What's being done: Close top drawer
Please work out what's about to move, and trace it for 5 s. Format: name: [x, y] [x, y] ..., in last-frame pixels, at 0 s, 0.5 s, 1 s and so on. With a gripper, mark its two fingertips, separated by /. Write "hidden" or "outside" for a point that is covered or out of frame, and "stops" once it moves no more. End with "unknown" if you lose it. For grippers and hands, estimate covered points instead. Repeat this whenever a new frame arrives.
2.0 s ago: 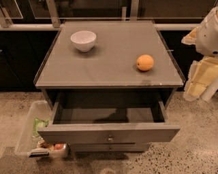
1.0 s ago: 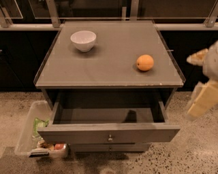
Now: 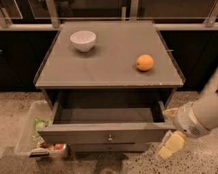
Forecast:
robot gripper with yellow fingers: [163, 112]/[160, 158] [164, 116]/[160, 159] [164, 123]/[158, 163] [163, 124]/[155, 161] [162, 124]/[152, 152] [161, 125]/[153, 144] [159, 126]/[154, 141] [156, 134]/[155, 137] [161, 121]/[161, 124] [153, 129]/[152, 132] [143, 142]/[142, 145]

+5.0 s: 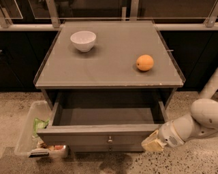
gray wooden drawer: [109, 119] [109, 117] [109, 115] [109, 115] [109, 114] [109, 112] [109, 110] [108, 108] [109, 106] stops
robot gripper with yellow fingers: [143, 142]/[142, 145] [137, 140]/[137, 144] [134, 135]/[134, 138] [133, 132]/[133, 135] [133, 129]/[133, 132] [132, 126]/[132, 129] [132, 124]/[131, 127] [130, 116]/[130, 119] [131, 112]/[130, 115] [131, 110]/[130, 113] [138, 109]/[135, 115]

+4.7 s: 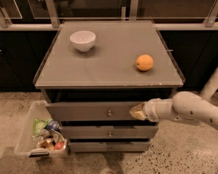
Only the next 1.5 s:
robot gripper with yellow fingers: [130, 110]/[130, 112] [142, 109]/[137, 116] [153, 108]/[145, 119] [160, 108]/[150, 121]

